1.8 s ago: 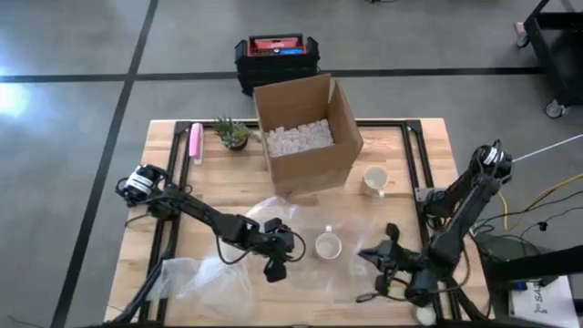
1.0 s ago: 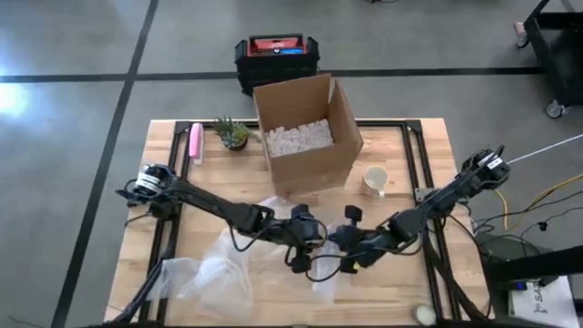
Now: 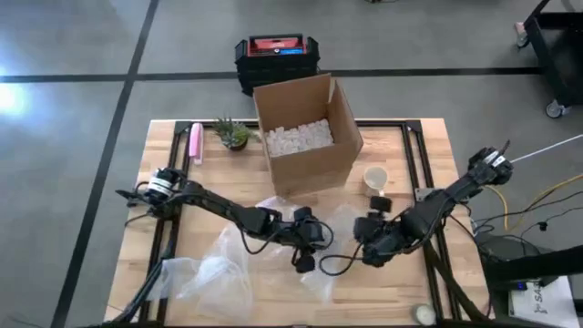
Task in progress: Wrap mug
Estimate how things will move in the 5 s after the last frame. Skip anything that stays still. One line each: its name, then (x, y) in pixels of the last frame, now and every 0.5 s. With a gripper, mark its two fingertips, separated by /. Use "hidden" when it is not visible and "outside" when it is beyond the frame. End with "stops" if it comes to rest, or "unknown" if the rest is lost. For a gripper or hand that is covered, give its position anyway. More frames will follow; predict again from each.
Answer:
clear bubble wrap sheet: (302, 247) (297, 247) (294, 247) (296, 247) (300, 245) (297, 246) (293, 248) (293, 248) (292, 248) stops
left gripper: (326, 241)/(325, 246) (326, 241)/(325, 246) (326, 241)/(325, 246) (326, 241)/(325, 246) (326, 241)/(325, 246) (326, 241)/(325, 246) (320, 240)/(319, 244) (323, 241)/(322, 245) (324, 243)/(323, 248) (320, 252)/(319, 256) (318, 258)/(316, 262)
right gripper: (355, 229)/(354, 233) (335, 238)/(334, 242) (324, 241)/(324, 245) (329, 236)/(329, 240) (346, 222)/(345, 227) (334, 231)/(334, 236) (323, 243)/(323, 248) stops

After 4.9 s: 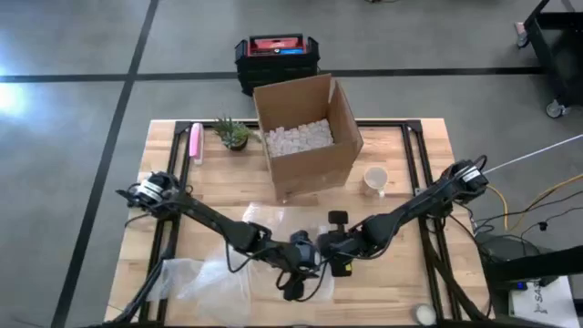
left gripper: (317, 259)/(315, 263) (321, 253)/(319, 258) (324, 248)/(323, 252) (327, 243)/(326, 248) (327, 243)/(326, 248) (323, 246)/(322, 250) (324, 246)/(323, 251) stops
right gripper: (322, 244)/(322, 249) (324, 245)/(325, 249) (327, 245)/(328, 250) (328, 247)/(329, 252) (324, 251)/(325, 255) (323, 249)/(324, 254) (325, 248)/(326, 253) (333, 241)/(333, 245) (335, 232)/(335, 237) (327, 239)/(328, 244) (323, 243)/(324, 247)

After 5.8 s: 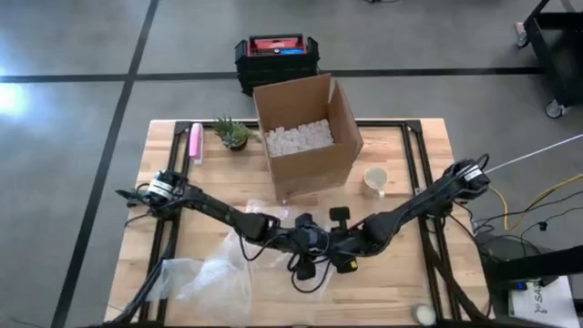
clear bubble wrap sheet: (292, 251) (292, 251) (293, 251) (293, 251) (295, 251) (297, 251) (297, 251) (304, 251) (315, 251) (319, 252) (320, 253)
left gripper: (328, 244)/(327, 249) (328, 244)/(327, 249) (328, 244)/(327, 249) (327, 243)/(326, 248) (290, 233)/(287, 244) (264, 229)/(258, 244) (265, 231)/(259, 245) (283, 233)/(279, 242) (312, 233)/(311, 238) (323, 238)/(322, 243) (322, 243)/(321, 248)
right gripper: (323, 243)/(324, 248) (322, 245)/(323, 250) (329, 244)/(330, 249) (327, 246)/(328, 251) (342, 241)/(343, 246) (370, 251)/(370, 256) (364, 250)/(364, 253) (358, 251)/(358, 254) (351, 253)/(351, 256) (344, 248)/(344, 251) (339, 245)/(339, 249)

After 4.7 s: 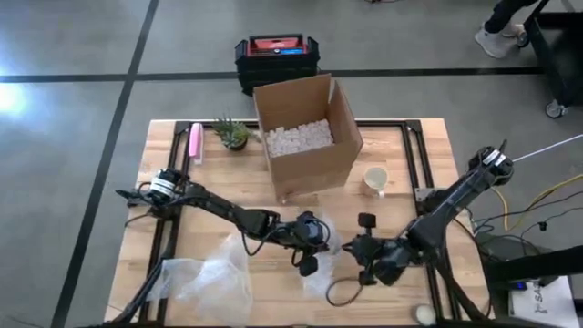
left gripper: (327, 241)/(326, 245) (319, 245)/(317, 250) (310, 250)/(309, 254) (302, 254)/(300, 259) (315, 248)/(313, 252) (325, 242)/(324, 247) (321, 242)/(320, 246) (320, 247)/(318, 251) (324, 246)/(322, 251) stops
right gripper: (342, 246)/(342, 249) (337, 245)/(337, 248) (332, 244)/(332, 248) (328, 243)/(328, 248) stops

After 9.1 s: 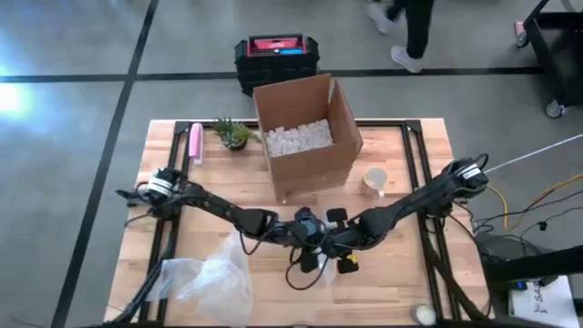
right gripper: (324, 245)/(325, 250) (325, 244)/(326, 249) (325, 244)/(326, 248) (325, 243)/(326, 248) (324, 244)/(324, 248) (322, 245)/(323, 249) (320, 244)/(321, 249) (319, 241)/(320, 245) (321, 239)/(322, 243) (322, 238)/(323, 243) (332, 231)/(333, 235)

